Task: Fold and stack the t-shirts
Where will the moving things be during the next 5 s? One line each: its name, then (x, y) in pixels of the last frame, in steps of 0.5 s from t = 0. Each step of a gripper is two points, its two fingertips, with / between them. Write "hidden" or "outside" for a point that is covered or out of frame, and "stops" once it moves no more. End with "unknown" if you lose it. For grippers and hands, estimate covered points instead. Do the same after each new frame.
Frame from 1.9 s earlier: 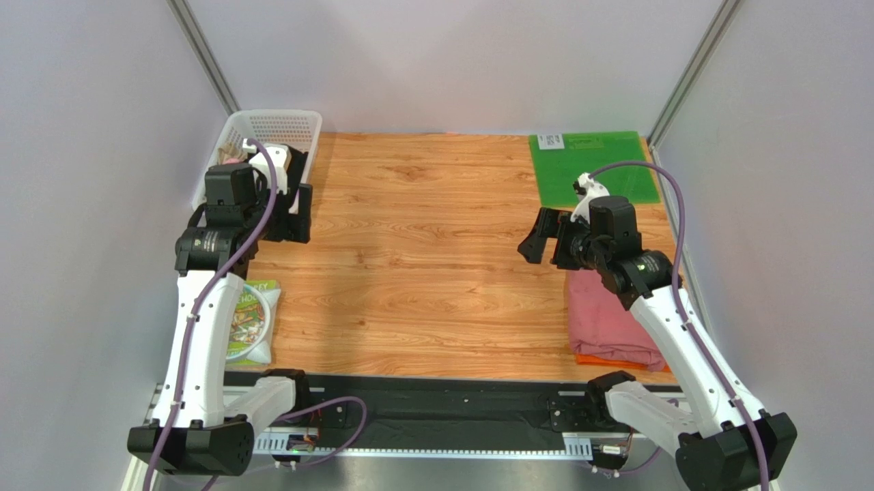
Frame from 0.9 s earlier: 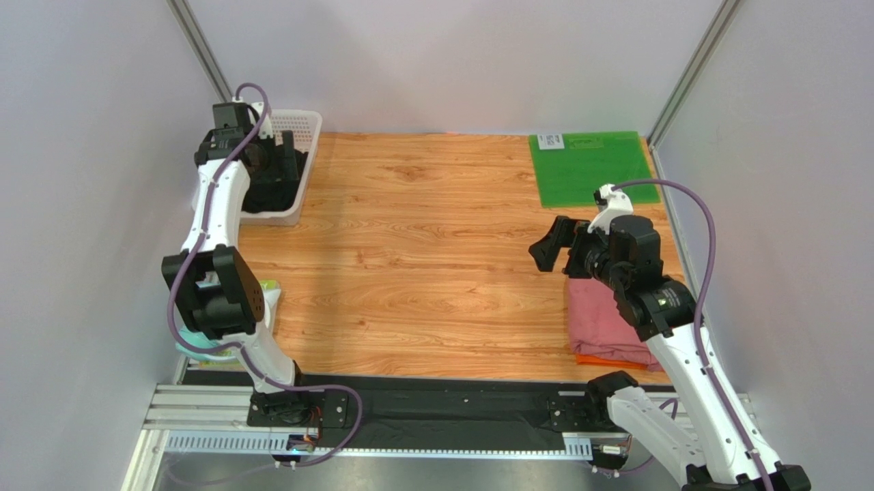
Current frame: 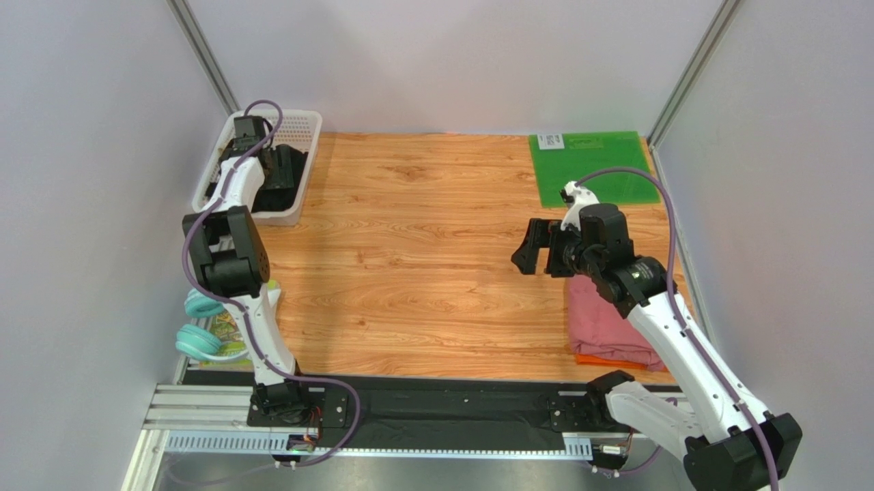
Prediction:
black t-shirt with floral print: (270, 180) (270, 180) (271, 187) (269, 160) (279, 121) (380, 282) (388, 238) (395, 253) (417, 276) (428, 303) (411, 300)
robot's left gripper: (251, 189)/(283, 186) (256, 183)/(267, 182) (273, 188)/(273, 188) (298, 124)/(298, 124) (253, 50)/(253, 50) (358, 174)/(358, 174) (379, 184)/(379, 184) (388, 189)/(388, 189) (414, 214)/(414, 214) (425, 217)/(425, 217) (358, 195)/(386, 212)
robot's right gripper: (513, 258)/(549, 258) (496, 246)/(530, 244) (491, 249)/(525, 245) (484, 262)/(515, 256) (495, 274)/(524, 267) (505, 275)/(533, 268) (505, 280)/(531, 274) (467, 321)/(489, 309) (494, 286)/(517, 276) (493, 283)/(516, 274) (496, 288)/(522, 278)

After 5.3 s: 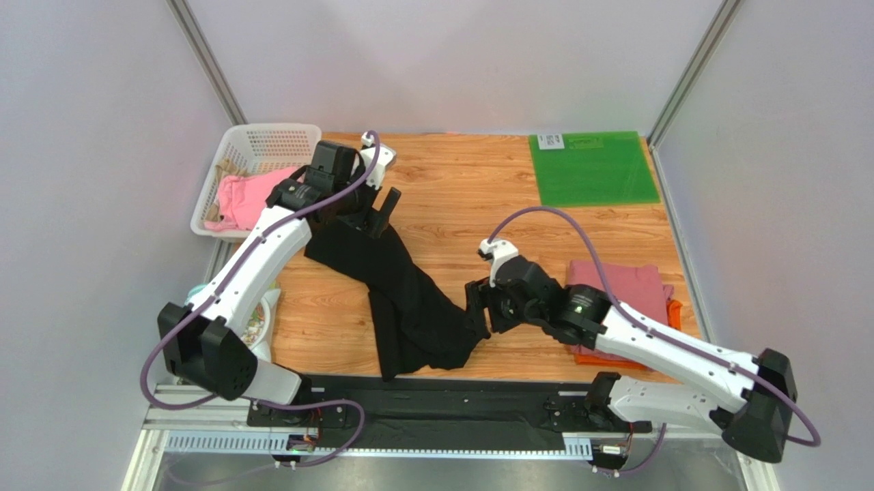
black t-shirt with floral print: (400, 296) (400, 296) (400, 296) (398, 294) (396, 291) (422, 284) (446, 277) (449, 265) stops
robot's left gripper: (356, 205)/(387, 225) (354, 229)/(383, 249) (355, 227)/(384, 246) (355, 227)/(383, 246) (358, 229)/(373, 239) (358, 229)/(372, 238) (359, 243)/(372, 253) (350, 260)/(363, 270) (328, 260)/(345, 269) stops
robot's right gripper: (464, 322)/(489, 311) (468, 361)/(494, 352) (454, 371)/(477, 362) (446, 362)/(464, 354) (451, 335)/(451, 335) (493, 268)/(493, 268) (509, 222)/(514, 224) (514, 243)/(532, 246) (508, 250)/(527, 252) (513, 245)/(531, 248) (510, 249)/(525, 252)

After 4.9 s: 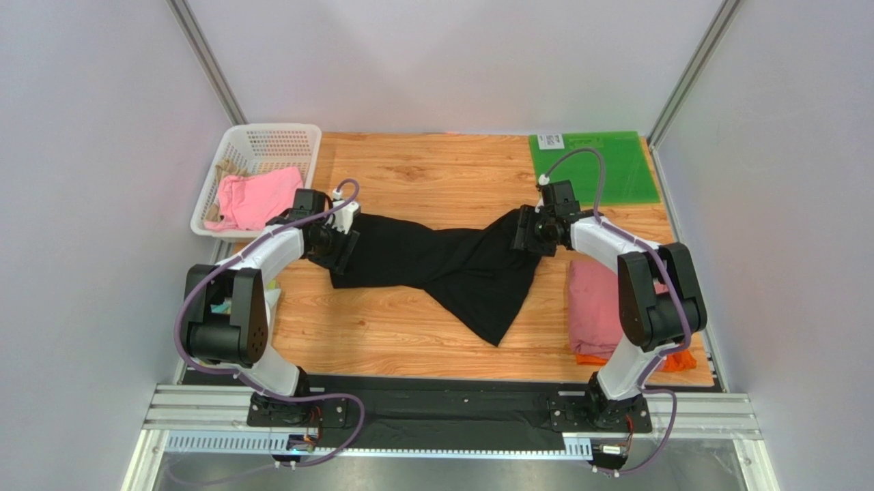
black t-shirt with floral print: (449, 265) (449, 265) (434, 239) (451, 262) (470, 308) (467, 308) (456, 291) stops
robot's left gripper: (328, 260)/(348, 270) (338, 266)/(338, 266) (319, 190)/(319, 190) (277, 210)/(277, 210) (295, 264)/(295, 264) (333, 253)/(345, 259) (318, 213)/(350, 233) (330, 265)/(358, 284) (328, 258)/(357, 277) (328, 256)/(357, 275) (329, 263)/(357, 281)
robot's right gripper: (511, 248)/(528, 251) (512, 250)/(512, 250) (528, 200)/(528, 200) (595, 237)/(595, 237) (601, 252)/(601, 252) (527, 201)/(530, 202) (524, 204)/(540, 209) (532, 278)/(545, 283) (529, 293)/(544, 299) (527, 296)/(546, 303) (537, 298)/(537, 298)

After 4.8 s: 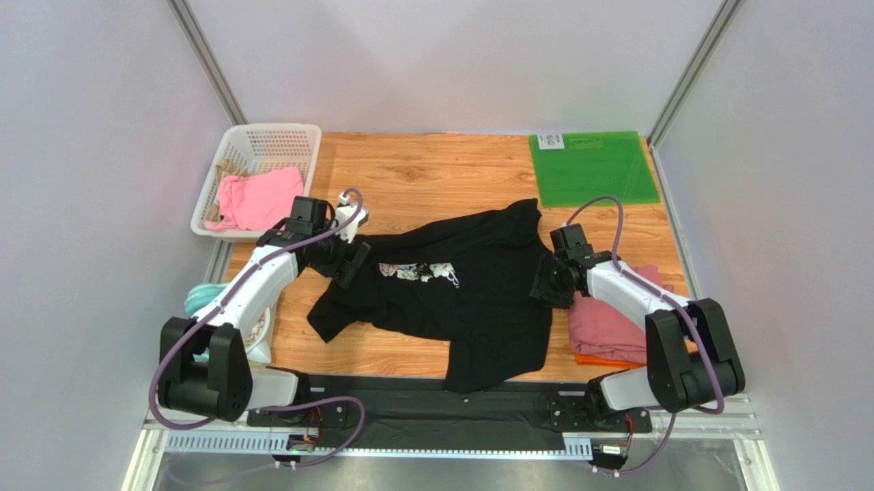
black t-shirt with floral print: (456, 291) (456, 291) (456, 291) (456, 291) (456, 291) (455, 289) (444, 282) (446, 270) (493, 288) (478, 315) (461, 327)
robot's left gripper: (327, 259)/(356, 278) (333, 267)/(360, 283) (343, 283)/(356, 290) (341, 278)/(357, 287) (350, 284)/(350, 284) (346, 269)/(346, 269) (330, 218)/(330, 218) (278, 167)/(278, 167) (203, 180)/(203, 180) (220, 204)/(220, 204) (322, 218)/(322, 218)
robot's right gripper: (531, 298)/(544, 303) (536, 297)/(536, 297) (536, 295)/(536, 295) (535, 295)/(535, 295) (535, 294)/(535, 294) (535, 293)/(535, 293) (550, 237)/(550, 237) (633, 190)/(633, 190) (796, 234)/(796, 234) (806, 241)/(806, 241) (593, 169)/(593, 169)

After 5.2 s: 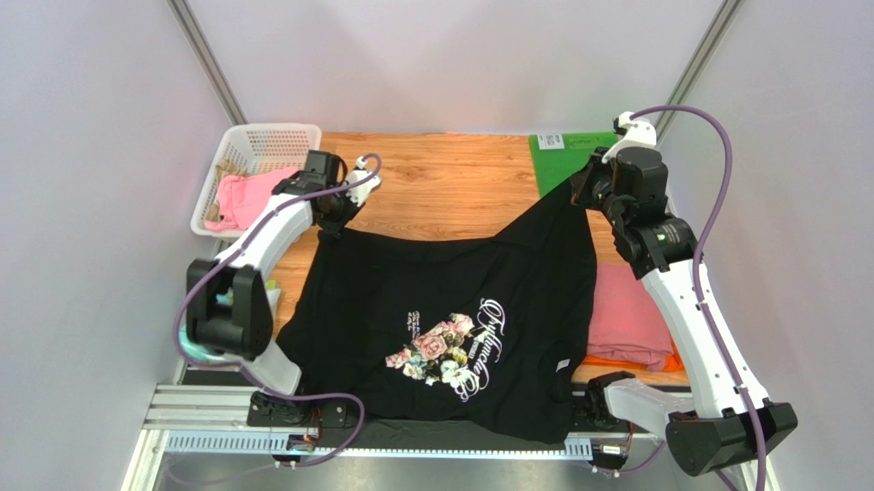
black t-shirt with floral print: (451, 327) (451, 327) (451, 327) (451, 327) (451, 327) (451, 327) (451, 327) (450, 326) (447, 321) (442, 287) (452, 247)
robot's left gripper: (342, 229)/(342, 229) (332, 209)/(358, 231) (333, 253)/(348, 264) (325, 246)/(339, 253) (327, 251)/(341, 257) (332, 258)/(340, 261) (335, 257)/(337, 258) (335, 254)/(335, 254) (327, 212)/(327, 212) (301, 169)/(301, 169) (218, 136)/(218, 136)
robot's right gripper: (576, 178)/(576, 178) (573, 169)/(573, 169) (572, 170)/(572, 170) (574, 172)/(574, 172) (574, 172)/(574, 172) (576, 171)/(576, 171) (574, 172)/(574, 172) (573, 172)/(573, 172) (573, 171)/(573, 171) (591, 152)/(591, 152) (714, 139)/(714, 139)

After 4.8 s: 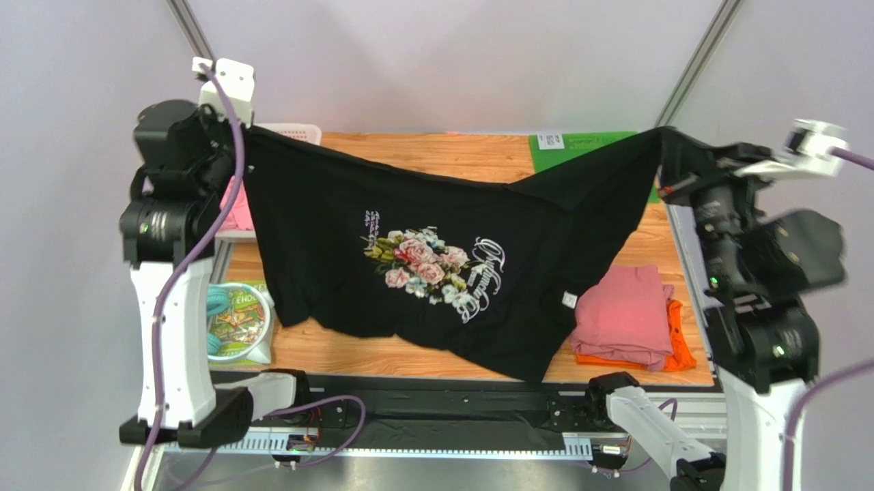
black t-shirt with floral print: (437, 247) (484, 248) (471, 296) (445, 264) (437, 234) (451, 208) (461, 250) (465, 293) (506, 270) (511, 296) (498, 289)
robot's left gripper: (237, 129)/(237, 129) (156, 162)/(156, 162) (176, 176)/(176, 176) (256, 161)/(256, 161) (288, 143)/(288, 143) (280, 125)/(280, 125) (216, 121)/(216, 121) (240, 133)/(240, 133) (213, 148)/(213, 148) (229, 153)/(229, 153) (316, 205)/(316, 205)
robot's right gripper: (670, 129)/(670, 129) (820, 184)/(820, 184) (797, 162)/(797, 162) (597, 86)/(597, 86) (596, 98)/(596, 98) (626, 71)/(626, 71) (753, 139)/(753, 139) (754, 109)/(754, 109) (855, 179)/(855, 179) (856, 148)/(856, 148) (596, 96)/(596, 96)

